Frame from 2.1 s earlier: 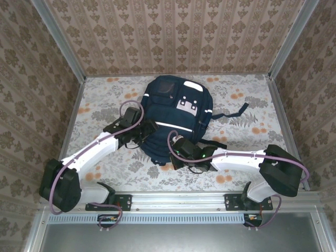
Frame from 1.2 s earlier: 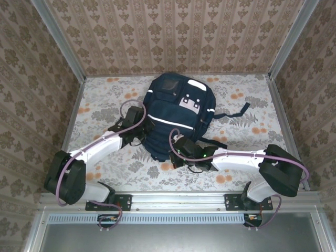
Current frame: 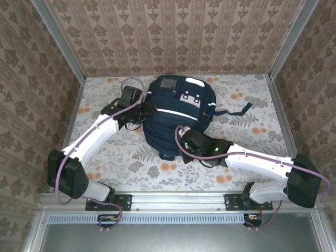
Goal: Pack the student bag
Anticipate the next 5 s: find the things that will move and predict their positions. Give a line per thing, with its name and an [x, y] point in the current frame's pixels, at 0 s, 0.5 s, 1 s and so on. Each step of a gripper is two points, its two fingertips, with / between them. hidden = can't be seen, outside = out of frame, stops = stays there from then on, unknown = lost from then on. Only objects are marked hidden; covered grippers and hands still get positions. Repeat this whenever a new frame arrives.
robot's left gripper: [149, 115]/[154, 111] [147, 133]/[154, 127] [157, 139]/[164, 134] [155, 143]/[162, 137] [156, 145]/[159, 142] [155, 141]/[155, 141] [155, 140]/[155, 140] [147, 140]/[147, 140] [156, 141]/[156, 141] [162, 143]/[162, 143] [163, 142]/[163, 142]
robot's right gripper: [183, 149]/[183, 149] [175, 149]/[175, 149] [171, 150]/[171, 150] [170, 150]/[170, 150] [164, 154]/[164, 154] [168, 153]/[169, 153] [172, 151]/[172, 151] [182, 154]/[182, 154] [169, 164]/[175, 158] [166, 153]/[173, 148] [173, 153]/[174, 153]

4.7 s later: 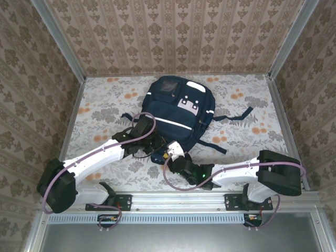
robot's left gripper: [163, 143]/[163, 143] [162, 142]/[162, 142] [153, 144]/[162, 139] [150, 148]/[157, 143] [147, 150]/[157, 145] [153, 150]/[161, 144] [155, 145]/[157, 143] [152, 143]/[152, 143] stops
robot's right gripper: [166, 153]/[173, 149] [174, 153]/[174, 153] [172, 154]/[172, 154] [169, 158]/[172, 156] [172, 155]/[172, 155] [171, 156]/[172, 156] [169, 156]/[170, 156] [173, 155]/[174, 155] [172, 159]/[177, 156] [162, 154]/[169, 152] [166, 152]/[166, 152]

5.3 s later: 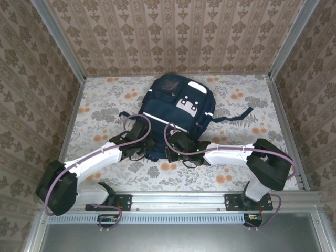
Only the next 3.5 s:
navy blue backpack: [176, 114] [175, 114] [174, 116] [176, 120] [178, 123] stops
robot's left gripper: [151, 142]/[151, 142] [148, 141]/[148, 141] [146, 141]/[146, 141] [164, 155]/[167, 155] [159, 140]/[175, 147] [95, 133]/[115, 129] [97, 128]/[115, 125] [102, 119]/[120, 118]
robot's right gripper: [169, 152]/[169, 152] [181, 150]/[181, 150] [198, 141]/[200, 141] [207, 127]/[227, 127] [221, 121]/[243, 122] [233, 124]/[253, 125] [235, 119]/[253, 122] [225, 113]/[243, 113]

